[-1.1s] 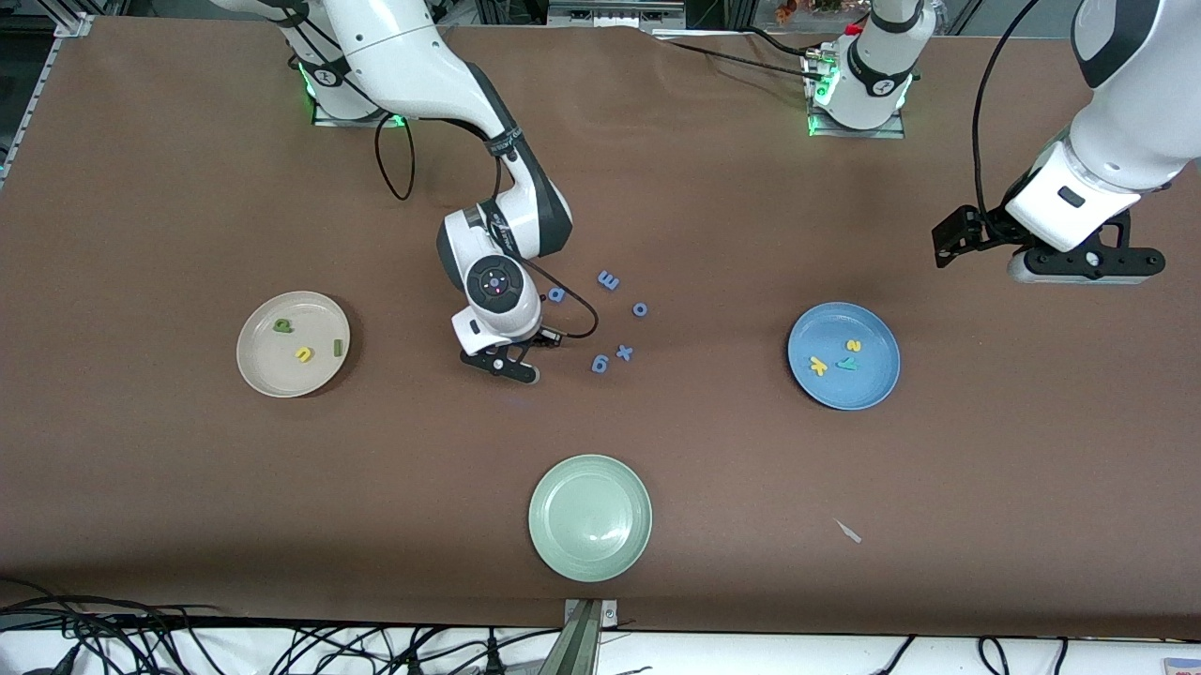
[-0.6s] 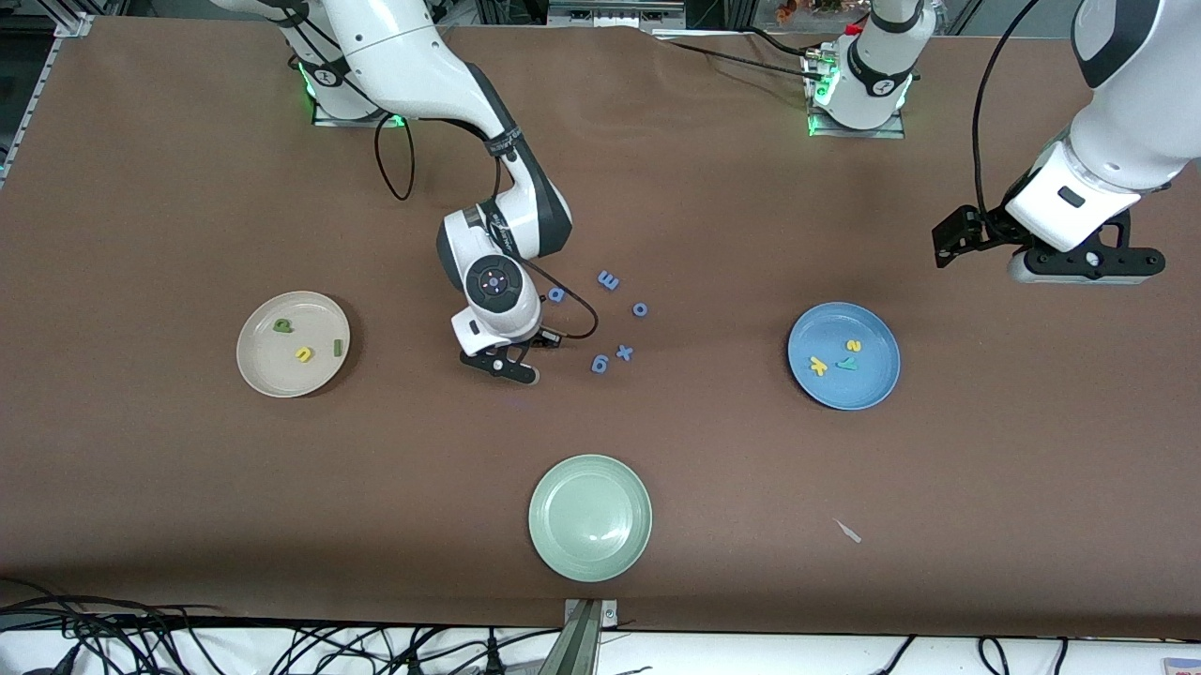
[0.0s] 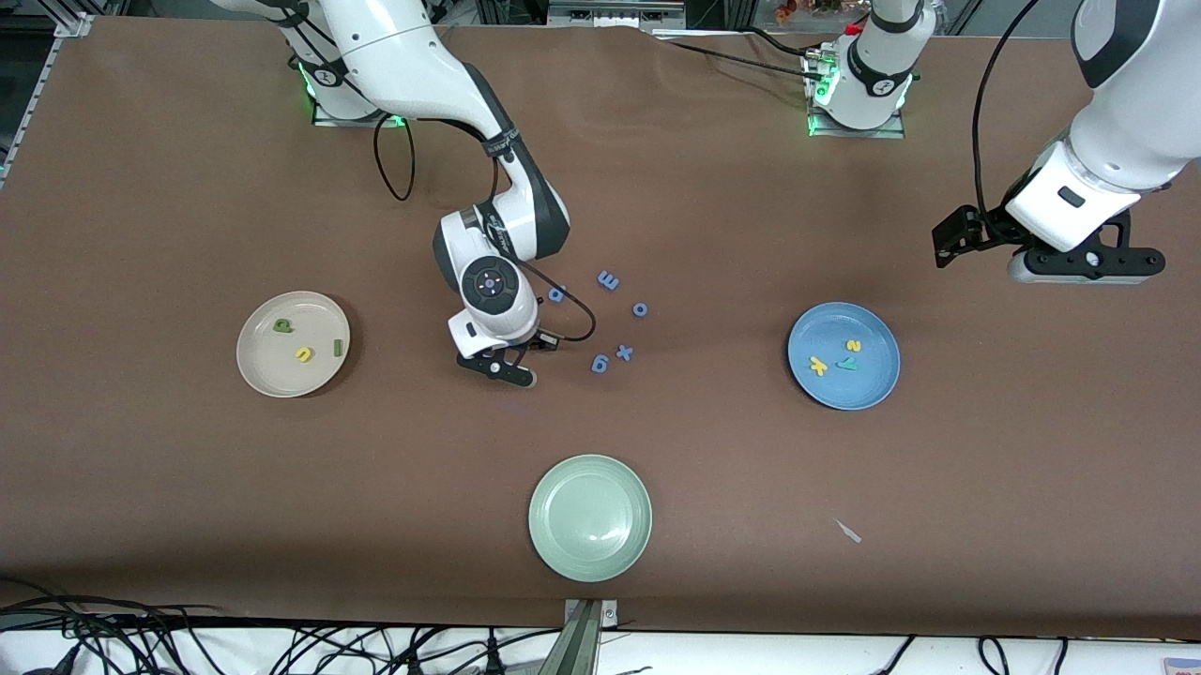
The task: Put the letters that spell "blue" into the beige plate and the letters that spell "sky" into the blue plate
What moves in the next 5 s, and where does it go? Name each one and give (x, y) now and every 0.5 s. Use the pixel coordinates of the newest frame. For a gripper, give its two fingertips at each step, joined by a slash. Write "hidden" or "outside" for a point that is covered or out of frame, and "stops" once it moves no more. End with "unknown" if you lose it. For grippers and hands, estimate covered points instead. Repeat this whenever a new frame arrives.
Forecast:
robot's right gripper: (519, 340)/(532, 344) (442, 340)/(458, 343) (344, 338)/(360, 338) (299, 332)/(314, 331) (296, 329)/(332, 325) (301, 329)/(356, 328) (303, 329)/(361, 328) (230, 313)/(296, 309) (174, 280)/(241, 277) (136, 245)/(205, 242) (123, 245)/(192, 244)

